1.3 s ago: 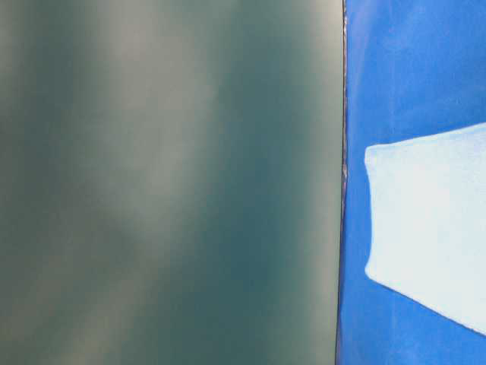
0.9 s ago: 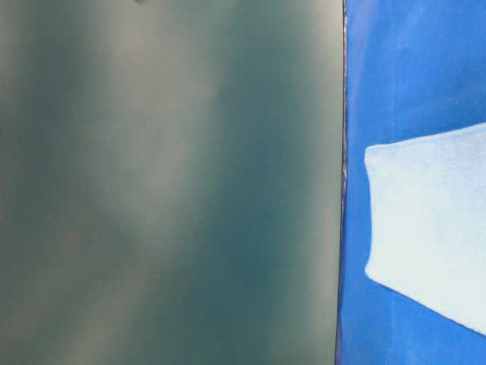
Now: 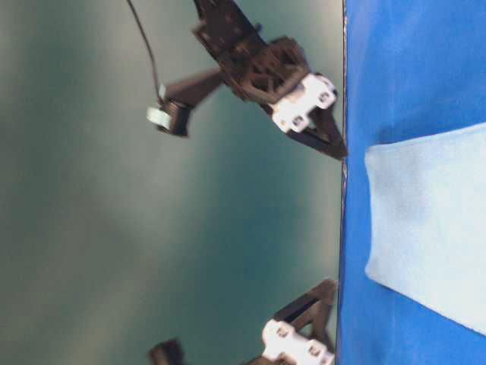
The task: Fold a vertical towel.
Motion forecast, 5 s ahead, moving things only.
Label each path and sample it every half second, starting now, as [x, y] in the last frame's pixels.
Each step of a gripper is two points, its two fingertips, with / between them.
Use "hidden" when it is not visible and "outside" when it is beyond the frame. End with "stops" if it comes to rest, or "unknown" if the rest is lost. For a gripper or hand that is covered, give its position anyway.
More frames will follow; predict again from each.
light blue towel: [433, 221] [433, 221] [433, 221] [427, 213] [412, 207] [401, 204] [409, 204] [434, 203] [443, 202] stops
left gripper: [334, 284]/[329, 281] [379, 266]/[374, 260] [383, 266]/[379, 262] [367, 262]/[363, 258] [330, 258]/[326, 254] [311, 266]/[306, 262] [354, 286]/[347, 280] [439, 298]/[431, 291] [474, 305]/[466, 297] [468, 327]/[444, 310] outside
right gripper: [346, 155]/[342, 159] [380, 160]/[376, 165] [386, 163]/[382, 168] [374, 157]/[371, 160] [343, 152]/[339, 156] [323, 144]/[318, 149] [352, 132]/[347, 138] [419, 121]/[412, 128] [449, 116]/[441, 124] [469, 100]/[449, 110] outside

